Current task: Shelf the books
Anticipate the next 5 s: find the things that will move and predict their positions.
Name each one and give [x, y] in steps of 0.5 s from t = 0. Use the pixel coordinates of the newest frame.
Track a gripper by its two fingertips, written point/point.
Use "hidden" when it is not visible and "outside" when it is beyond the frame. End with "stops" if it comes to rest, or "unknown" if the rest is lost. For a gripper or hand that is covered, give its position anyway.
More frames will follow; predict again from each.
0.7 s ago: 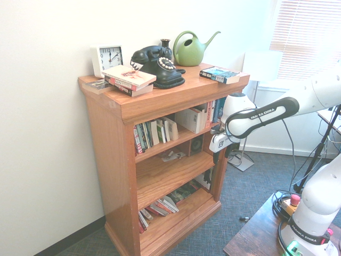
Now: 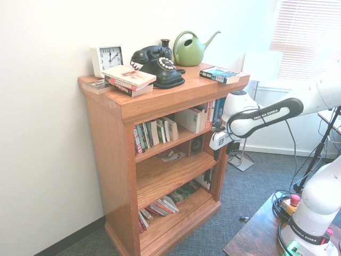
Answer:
robot gripper: [216, 161]/[227, 155] [222, 143]/[232, 137] [228, 124]/[238, 118] [232, 104]/[240, 93] [230, 92]/[235, 78] [226, 89]/[231, 73] [223, 87]/[226, 70] [221, 84]/[224, 68] [222, 82]/[223, 70] [222, 80]/[223, 73] [223, 80]/[224, 74]

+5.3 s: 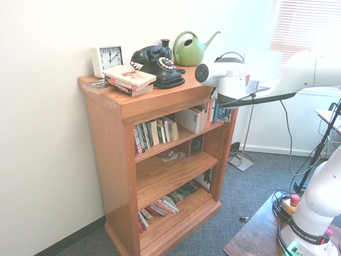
blue paperback book: hidden [234, 83] [234, 108] [219, 125] [207, 131] [198, 130] [189, 129] [184, 127] [179, 125] [176, 125] [175, 125]
robot gripper: [226, 77]/[229, 71] [235, 89]/[239, 84] [234, 112]/[239, 108] [220, 128]/[226, 124] [209, 134]/[214, 130] [199, 133]/[204, 129] [189, 131]/[194, 128] [184, 130]/[189, 126] [178, 127]/[184, 124] [175, 126]/[180, 123] [174, 125]/[179, 122]

